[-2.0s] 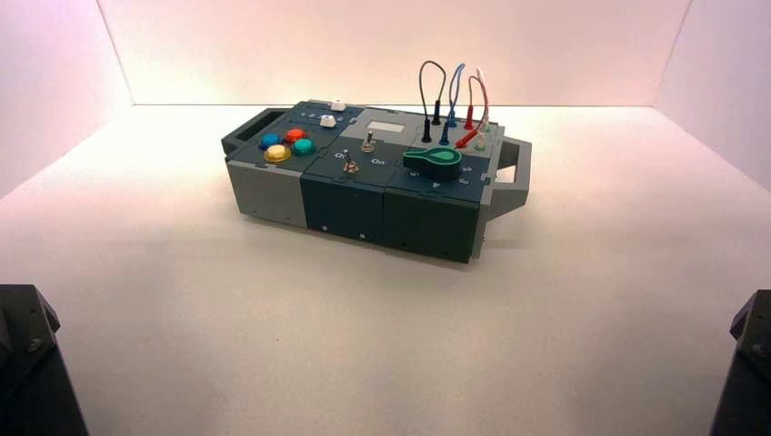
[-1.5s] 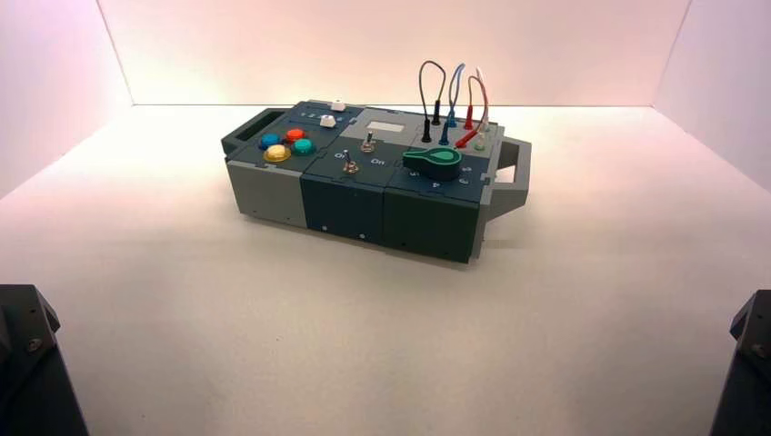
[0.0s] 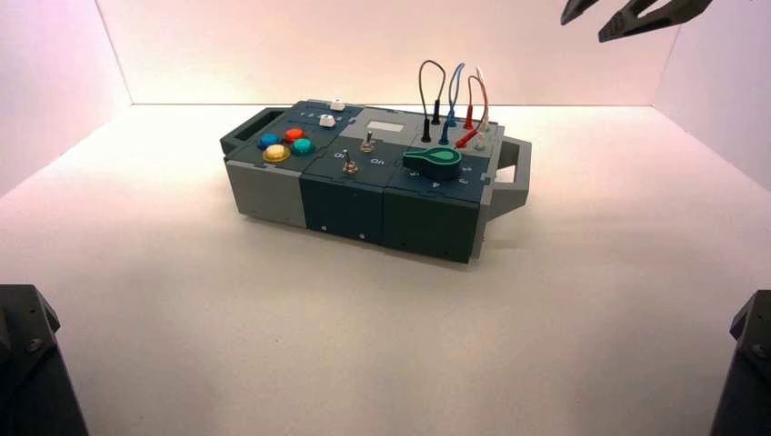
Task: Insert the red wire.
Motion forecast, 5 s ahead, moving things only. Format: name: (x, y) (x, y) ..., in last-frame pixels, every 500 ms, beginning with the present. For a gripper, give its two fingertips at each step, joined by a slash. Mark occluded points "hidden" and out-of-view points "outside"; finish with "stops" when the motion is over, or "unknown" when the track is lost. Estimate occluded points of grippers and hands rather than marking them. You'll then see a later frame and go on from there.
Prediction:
robot's right gripper: outside/(641, 32) (518, 35)/(590, 71) (481, 80)/(552, 112) (461, 98)/(529, 124) (443, 107)/(509, 133) (439, 114)/(500, 139) (433, 117)/(491, 142) (438, 121)/(501, 147) (439, 116)/(501, 144) (433, 116)/(494, 144) (425, 122)/(483, 147)

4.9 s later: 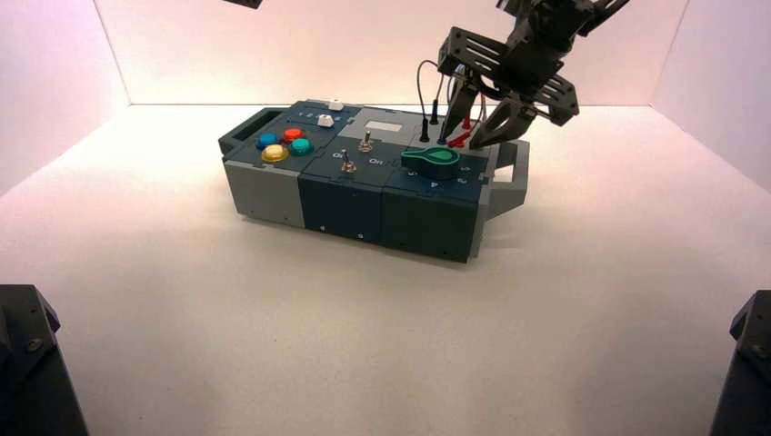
robot's left gripper: outside outside outside outside (255, 1)/(255, 1) stops
robot's right gripper: (428, 121)/(487, 146) (452, 130)/(456, 132) (457, 120)/(460, 122) (469, 119)/(473, 120) (474, 103)/(478, 103) (466, 112)/(470, 112) (464, 119)/(467, 119) (463, 118)/(467, 118) (462, 117)/(466, 116) (460, 123)/(463, 123) (455, 125)/(459, 125)

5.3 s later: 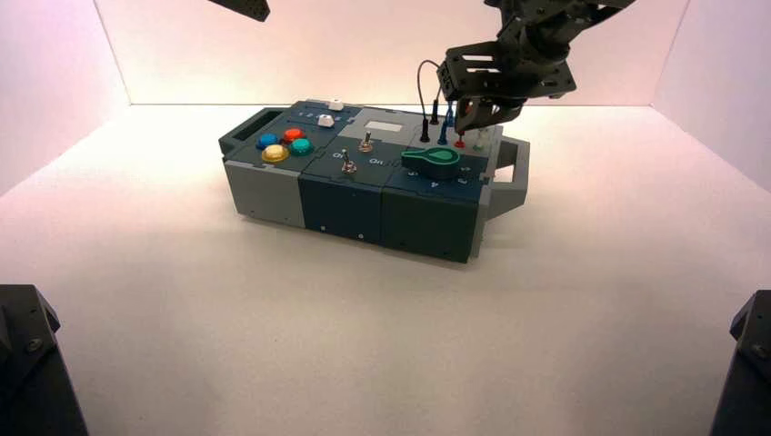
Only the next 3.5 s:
robot's left gripper: (256, 3)/(256, 4) (255, 0)/(256, 0) outside outside outside outside stops
robot's right gripper: (459, 125)/(462, 125) (460, 125)/(464, 124) (460, 126)/(464, 126) (458, 126)/(462, 126) (452, 131)/(456, 131) (451, 136)/(454, 136) (441, 137)/(463, 136) (442, 124)/(479, 124)

